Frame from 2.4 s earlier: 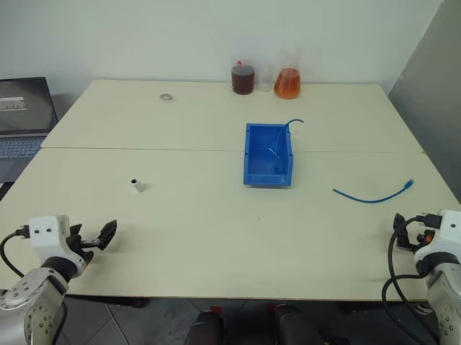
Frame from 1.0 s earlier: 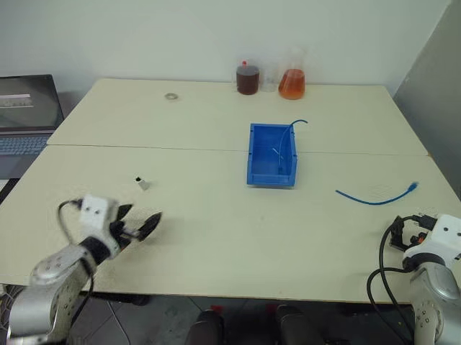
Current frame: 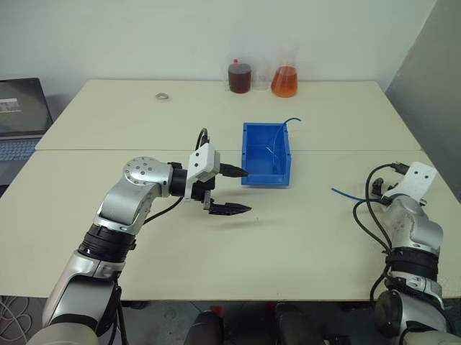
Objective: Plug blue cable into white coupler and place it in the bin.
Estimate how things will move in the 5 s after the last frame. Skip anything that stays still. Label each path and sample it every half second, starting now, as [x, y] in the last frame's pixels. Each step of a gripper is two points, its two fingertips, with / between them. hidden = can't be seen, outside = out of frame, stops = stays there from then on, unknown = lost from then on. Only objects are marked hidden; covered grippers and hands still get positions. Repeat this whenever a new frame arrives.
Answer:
blue ethernet cable: [376, 199] [365, 203] [352, 208] [312, 208] [243, 219] [237, 221] [237, 221] [237, 221] [237, 221] [237, 221] [242, 215]
left gripper: [249, 174]/[251, 208] [236, 185]/[243, 218] [223, 197]/[234, 230] [203, 213]/[222, 240] [150, 247]/[186, 252] [154, 249]/[189, 253] [142, 244]/[177, 249] [153, 220]/[176, 237] [175, 200]/[184, 227] [189, 204]/[191, 229] [197, 205]/[197, 219]
right gripper: [381, 178]/[413, 181] [362, 180]/[383, 183] [337, 184]/[346, 187] [285, 187]/[285, 190] [215, 207]/[215, 211] [208, 209]/[207, 216] [222, 180]/[216, 207] [239, 180]/[234, 211] [250, 185]/[248, 220] [259, 185]/[254, 218] [265, 183]/[258, 214]

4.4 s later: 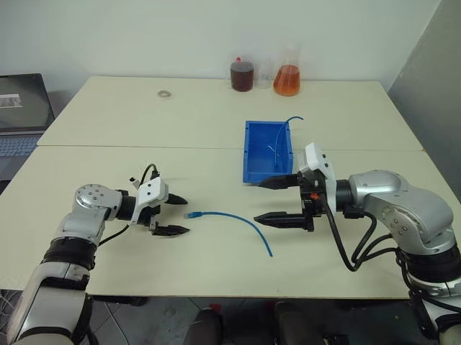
blue ethernet cable: [237, 221] [237, 221] [260, 187] [287, 135] [315, 117] [326, 105] [327, 102] [325, 104] [319, 108] [314, 111] [315, 112]
left gripper: [188, 203]/[190, 230] [193, 209]/[194, 224] [210, 190]/[211, 199] [231, 162]/[233, 165] [244, 155]/[245, 159] [251, 153]/[253, 157] [252, 156]/[254, 159] [252, 156]/[252, 161] [183, 175]/[196, 183] [104, 196]/[130, 209] [109, 187]/[132, 202]
right gripper: [257, 185]/[254, 218] [264, 184]/[258, 216] [267, 181]/[259, 209] [269, 175]/[261, 199] [263, 155]/[259, 164] [256, 146]/[255, 150] [254, 146]/[253, 150] [253, 151]/[252, 155] [252, 155]/[250, 159] stops

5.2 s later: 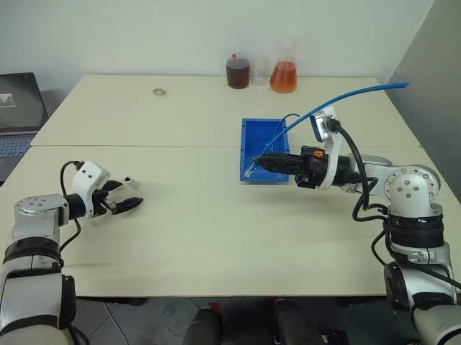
blue ethernet cable: [317, 112] [319, 112] [321, 114] [323, 114] [323, 116] [301, 145] [272, 182] [259, 197] [256, 198] [254, 199] [249, 201]
white coupler: [138, 185] [138, 185] [133, 184] [134, 185] [192, 196] [225, 233] [228, 228] stops
left gripper: [124, 183]/[143, 199] [132, 178]/[152, 193] [132, 183]/[150, 190] [133, 184]/[145, 189] [192, 192]/[202, 202] [228, 229]/[230, 242] [232, 225]/[233, 237] stops
right gripper: [254, 158]/[254, 162] [256, 158]/[256, 162] [258, 159]/[257, 162] [259, 160]/[259, 163] [259, 161]/[259, 165] [251, 188]/[250, 191] [235, 205]/[234, 209] [230, 208]/[229, 213] [228, 211]/[227, 215] [226, 213]/[225, 218] [222, 215]/[221, 220]

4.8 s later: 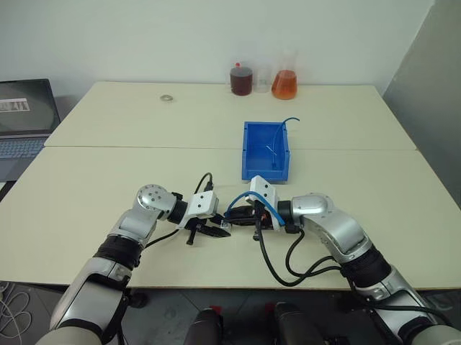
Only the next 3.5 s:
blue ethernet cable: [252, 199] [245, 204] [237, 209] [237, 211] [240, 207] [268, 130] [280, 114] [275, 122]
white coupler: [226, 226] [225, 227] [224, 228] [222, 229] [221, 231] [243, 173] [263, 157] [272, 159]
left gripper: [230, 223]/[231, 235] [228, 223]/[230, 236] [226, 224]/[229, 236] [225, 225]/[228, 237] [220, 217]/[220, 243] [217, 189]/[228, 215] [215, 180]/[233, 205] [210, 178]/[230, 201]
right gripper: [225, 214]/[224, 219] [218, 216]/[216, 220] [212, 217]/[209, 221] [209, 218]/[206, 222] [215, 218]/[215, 222] [244, 156]/[243, 160] [255, 131]/[257, 136] [272, 130]/[275, 136]

